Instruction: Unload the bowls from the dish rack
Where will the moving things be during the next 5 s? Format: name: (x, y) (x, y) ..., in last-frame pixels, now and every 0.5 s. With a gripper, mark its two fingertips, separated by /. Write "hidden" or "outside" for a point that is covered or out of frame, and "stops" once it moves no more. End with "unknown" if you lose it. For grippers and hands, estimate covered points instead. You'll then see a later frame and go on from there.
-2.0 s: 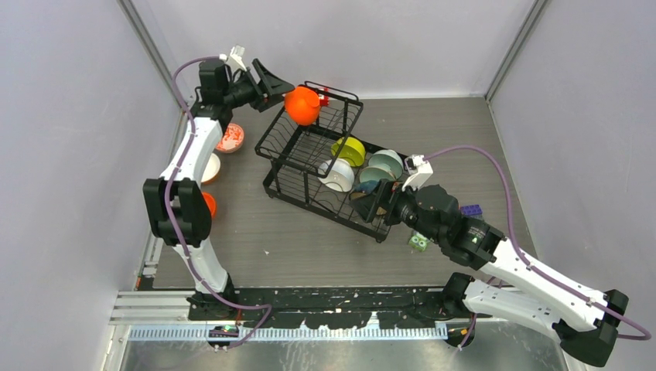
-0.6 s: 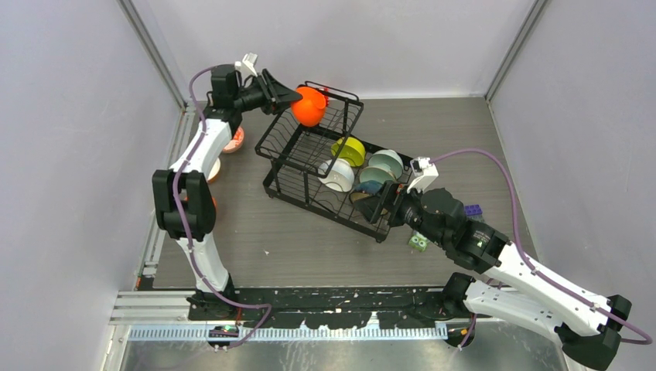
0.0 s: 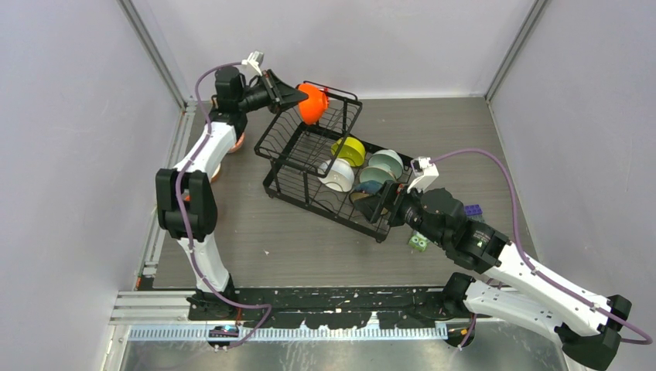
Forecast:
orange bowl: (312, 105) (314, 104) (318, 94) (327, 97) (327, 134) (317, 195) (311, 228) (311, 232) (311, 234) (317, 235) (325, 236)
robot's left gripper: (307, 98)/(307, 96) (313, 94)/(313, 93) (316, 86)/(316, 85) (324, 86)/(324, 85) (334, 119)/(335, 119) (319, 224)/(320, 226) (320, 256)/(321, 258) (319, 260)/(320, 262) (319, 260)/(319, 263) (319, 261)/(320, 263) (312, 232)/(324, 269)
robot's right gripper: (356, 201)/(380, 200) (358, 202)/(382, 201) (360, 203)/(384, 202) (364, 202)/(388, 200) (388, 178)/(413, 173) (378, 178)/(403, 168) (345, 215)/(372, 204) (331, 226)/(352, 215) (327, 227)/(340, 219) (330, 226)/(334, 224) (339, 225)/(340, 225)

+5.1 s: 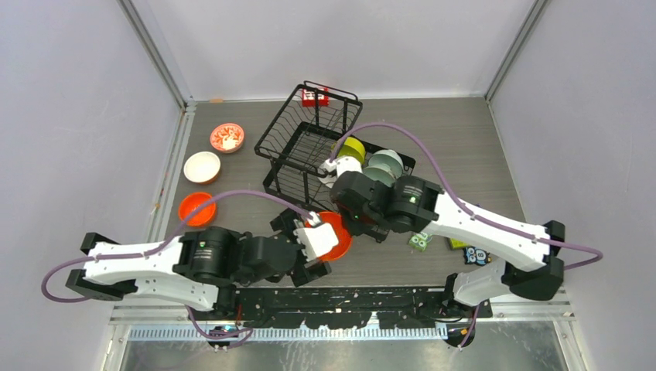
orange bowl: (327, 236) (335, 236) (336, 237) (335, 236) (333, 238) (332, 238) (326, 236) (268, 210) (224, 192) (201, 185) (198, 192)
robot's left gripper: (304, 224)/(322, 261) (297, 221)/(328, 239) (301, 233)/(337, 227) (293, 234)/(314, 228) (304, 236)/(317, 233) (310, 237)/(314, 237) (307, 238)/(309, 237) (238, 208)/(239, 208) (204, 197)/(205, 196) (191, 201)/(191, 200) (187, 210)/(187, 209)
robot's right gripper: (346, 223)/(347, 223) (360, 227)/(360, 226) (356, 228)/(357, 228) (355, 228)/(355, 228) (354, 229)/(355, 228) (354, 229)/(354, 229) (338, 235)/(362, 226) (356, 235)/(378, 222) (354, 249)/(374, 233) (359, 259)/(378, 245) (359, 260)/(377, 246)

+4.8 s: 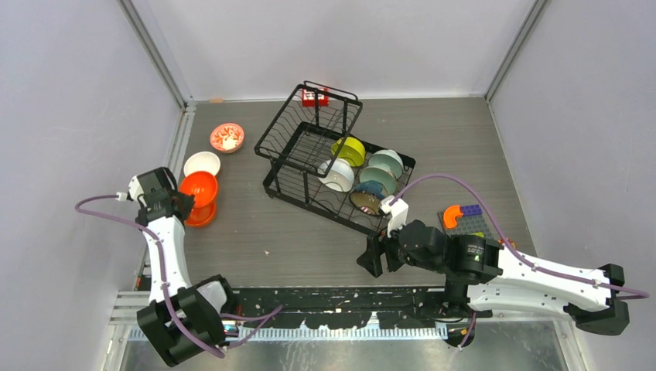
orange bowl: (199, 190) (195, 197) (197, 203) stops
robot's left gripper: (189, 207)/(189, 206) (185, 215)/(186, 214) (186, 222)/(187, 221) (187, 223)/(188, 222) (186, 225)/(187, 224) (186, 226)/(188, 221) (183, 230)/(187, 219) (183, 235)/(188, 222) (193, 236)/(197, 224) (191, 226)/(195, 213) (192, 223)/(195, 210)
robot's right gripper: (358, 260)/(377, 247) (360, 259)/(378, 246) (360, 259)/(378, 245) (360, 258)/(379, 245) (361, 259)/(379, 245) (361, 258)/(379, 245) (361, 258)/(379, 245) (356, 264)/(374, 250) (337, 260)/(356, 246) stops

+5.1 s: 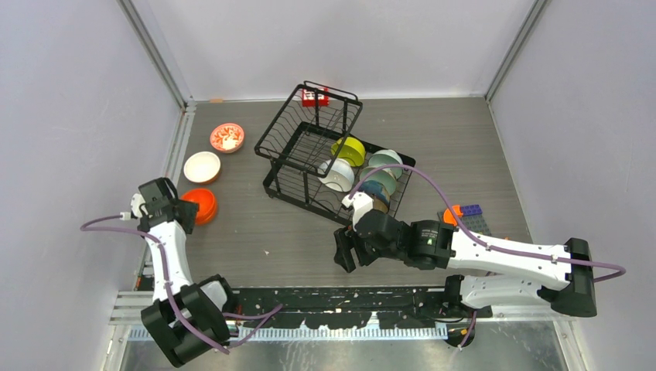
robot's left gripper: (193, 222)/(196, 211) (196, 222)/(197, 217) (197, 221)/(197, 218) (191, 225)/(196, 204) (209, 178)/(228, 159) (234, 180)/(262, 174) (242, 208)/(269, 202) (251, 228)/(274, 216) (259, 236)/(283, 225) stops
robot's right gripper: (336, 259)/(356, 245) (336, 258)/(356, 245) (336, 258)/(356, 245) (337, 257)/(356, 244) (342, 246)/(362, 233) (376, 198)/(404, 191) (388, 181)/(414, 183) (408, 175)/(428, 184) (418, 171)/(432, 183) (413, 158)/(423, 166) (412, 158)/(419, 163)

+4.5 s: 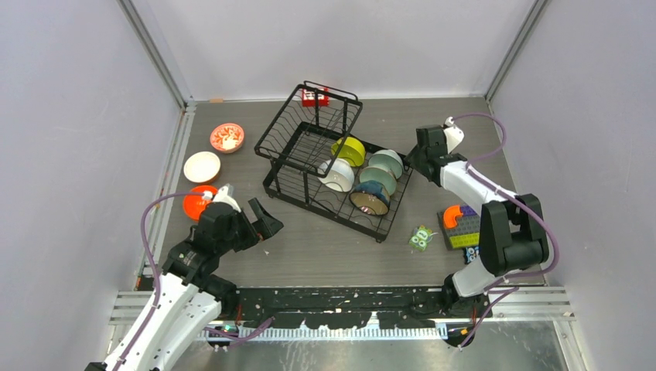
black wire dish rack: (334, 162) (334, 162) (335, 162) (336, 163) (339, 166) (342, 171) (344, 174) (344, 174) (347, 170) (350, 162) (349, 156)
robot's left gripper: (258, 236)/(282, 224) (257, 236)/(281, 224) (258, 237)/(282, 225) (259, 222)/(284, 211) (261, 206)/(286, 194) (269, 202)/(292, 191) (279, 194)/(301, 194) (296, 185)/(311, 190) (308, 174)/(313, 176) (310, 155)/(314, 157) (305, 143)/(308, 144)
robot's right gripper: (413, 158)/(423, 166) (413, 159)/(419, 163) (415, 163)/(418, 165) (418, 166)/(419, 166) (425, 178)/(426, 179) (428, 193)/(428, 193) (428, 201)/(428, 201) (427, 202)/(427, 202) (426, 203)/(427, 204) (424, 203)/(424, 203) (414, 200)/(415, 201)

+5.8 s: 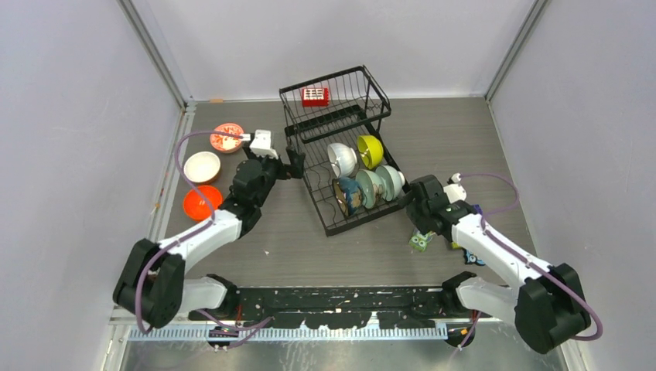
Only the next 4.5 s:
robot's left gripper: (275, 150)/(304, 153) (253, 186)/(282, 180) (269, 212)/(291, 201) (307, 222)/(331, 215) (330, 202)/(353, 196) (330, 193)/(350, 188) (334, 194)/(353, 189) (341, 198)/(353, 193) (341, 197)/(349, 193) (348, 195)/(353, 192)
robot's right gripper: (401, 203)/(415, 221) (413, 198)/(437, 212) (413, 194)/(437, 202) (402, 195)/(424, 202) (402, 201)/(422, 206) stops

